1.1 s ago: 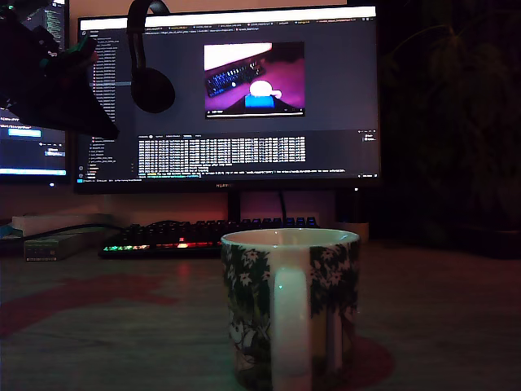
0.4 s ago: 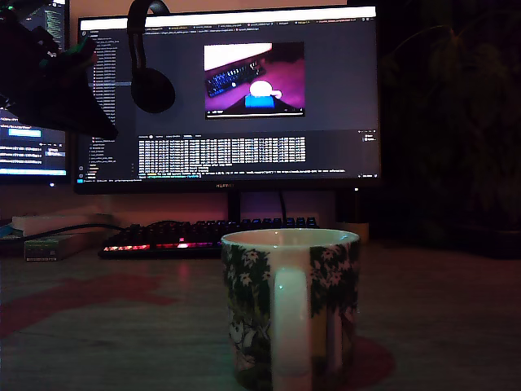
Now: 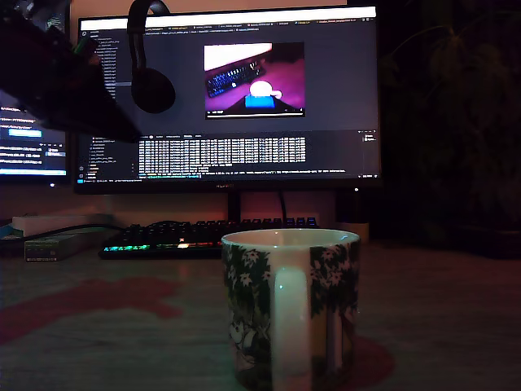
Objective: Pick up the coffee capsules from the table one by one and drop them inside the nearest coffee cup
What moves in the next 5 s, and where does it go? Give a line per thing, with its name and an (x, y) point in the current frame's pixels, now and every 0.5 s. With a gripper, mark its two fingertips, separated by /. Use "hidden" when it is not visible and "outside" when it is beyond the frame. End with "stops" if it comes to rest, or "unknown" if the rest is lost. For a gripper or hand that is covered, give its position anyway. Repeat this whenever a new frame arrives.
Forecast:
black robot gripper: (137, 142)/(138, 137) (152, 186)/(149, 178) (163, 218)/(155, 207) (172, 232)/(162, 219) (187, 263)/(175, 245) (208, 272)/(192, 254) (238, 272)/(217, 255) (268, 273)/(243, 256) (287, 269)/(261, 253) (303, 267)/(276, 253) (309, 264)/(284, 253)

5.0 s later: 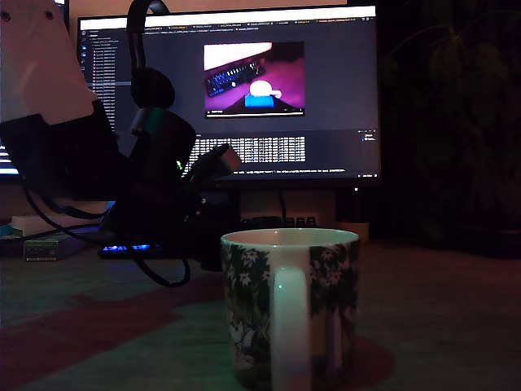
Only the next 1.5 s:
black robot gripper: (309, 264)/(284, 253) (301, 270)/(291, 264) (301, 270)/(292, 265) (308, 259)/(299, 254)

